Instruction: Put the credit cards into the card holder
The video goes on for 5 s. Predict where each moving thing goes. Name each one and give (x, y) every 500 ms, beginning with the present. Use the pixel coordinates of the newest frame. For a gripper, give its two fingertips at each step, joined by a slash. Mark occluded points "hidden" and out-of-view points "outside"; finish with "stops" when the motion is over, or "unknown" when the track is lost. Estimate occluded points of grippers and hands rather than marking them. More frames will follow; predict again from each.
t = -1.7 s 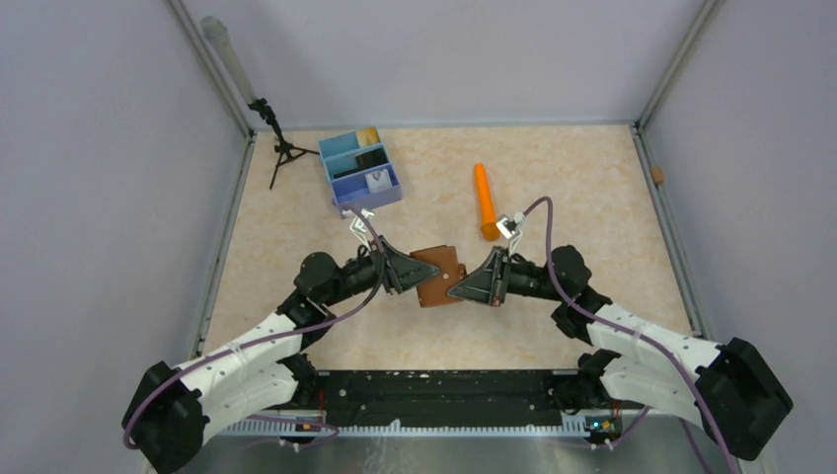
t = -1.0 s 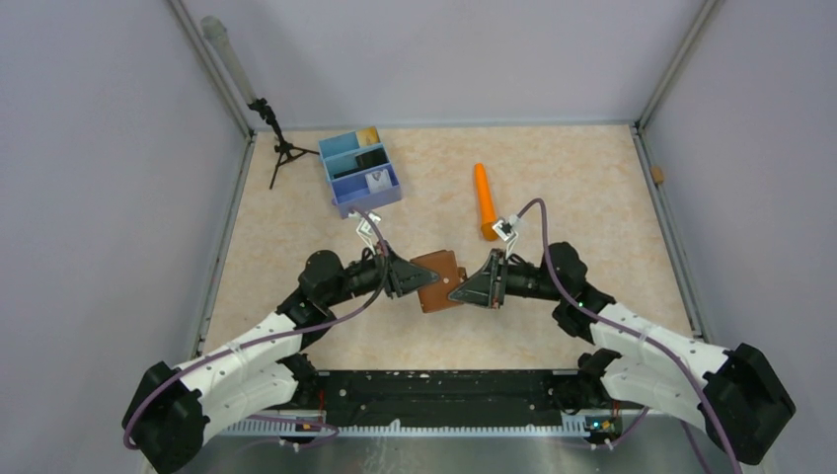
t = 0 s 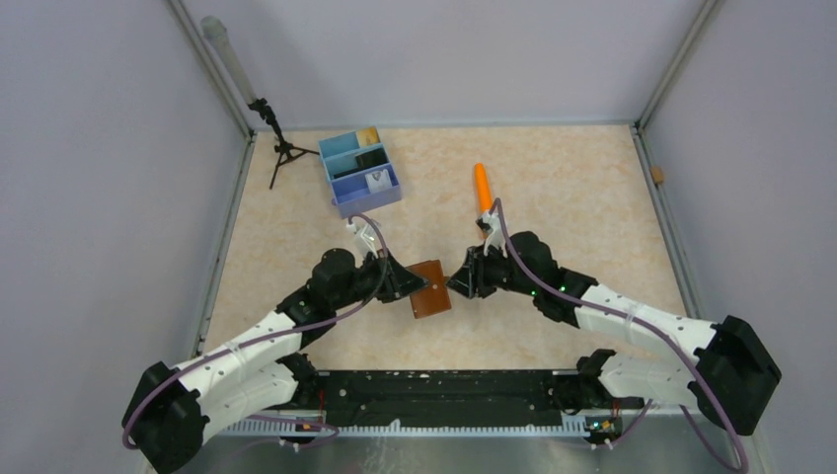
brown leather card holder: (426, 288) (426, 289) (425, 290) (424, 293) (424, 293) (423, 294) (420, 296) (417, 302) (413, 310) (410, 316) (409, 318)
robot's left gripper: (426, 282)/(428, 281) (426, 282)/(428, 281) (422, 284)/(425, 283) (422, 286)/(424, 285) (421, 286)/(424, 285) (422, 287)/(424, 286) (419, 288)/(422, 287) (415, 296)/(418, 294) (411, 304)/(414, 302) (409, 310)/(412, 308) (407, 312)/(409, 310)
robot's right gripper: (446, 282)/(453, 279) (450, 277)/(451, 277) (446, 283)/(446, 283) (437, 291)/(437, 291) (436, 288)/(436, 287) (433, 289)/(433, 289) (429, 291)/(429, 291) (423, 299)/(423, 299) (418, 307)/(418, 307) (414, 314)/(414, 314) (411, 317)/(411, 317)

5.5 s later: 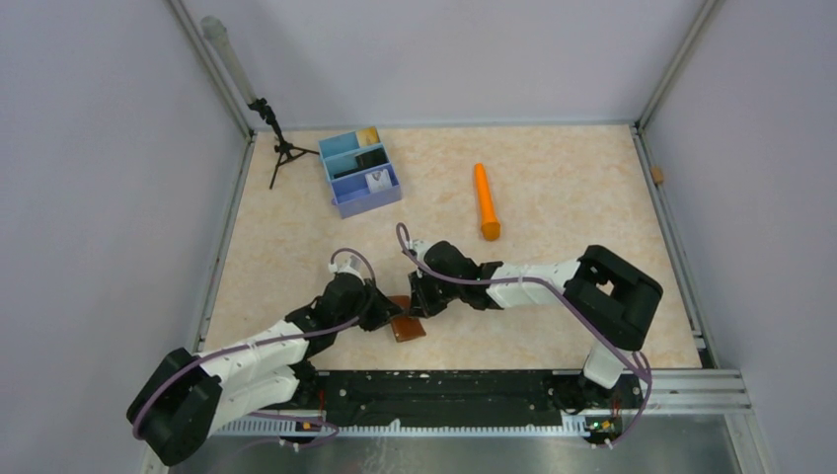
robot's right gripper: (406, 316)/(406, 316) (401, 316)/(402, 316) (398, 316)/(398, 316) (397, 317)/(397, 317) (403, 328)/(404, 327) (403, 336)/(411, 328) (410, 310)/(422, 303) (412, 313)/(417, 310) (408, 317)/(412, 315) stops

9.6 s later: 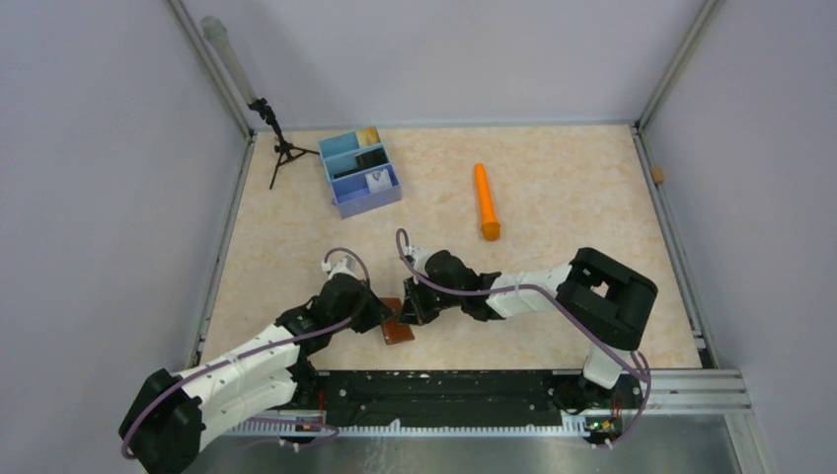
robot's left gripper: (390, 314)/(393, 312) (389, 315)/(392, 314) (390, 315)/(393, 314) (391, 315)/(394, 313) (391, 316)/(394, 315) (395, 321)/(398, 320) (393, 321)/(395, 320) (389, 320)/(392, 319) (392, 330)/(395, 329) (379, 319)/(400, 311) (325, 273)/(356, 258)
robot's right gripper: (398, 320)/(398, 320) (397, 321)/(397, 321) (398, 321)/(398, 321) (399, 322)/(399, 322) (399, 322)/(399, 322) (402, 326)/(402, 326) (402, 324)/(402, 324) (409, 314)/(409, 314) (416, 293)/(417, 293) (449, 297)/(471, 293) (501, 259)/(530, 260)

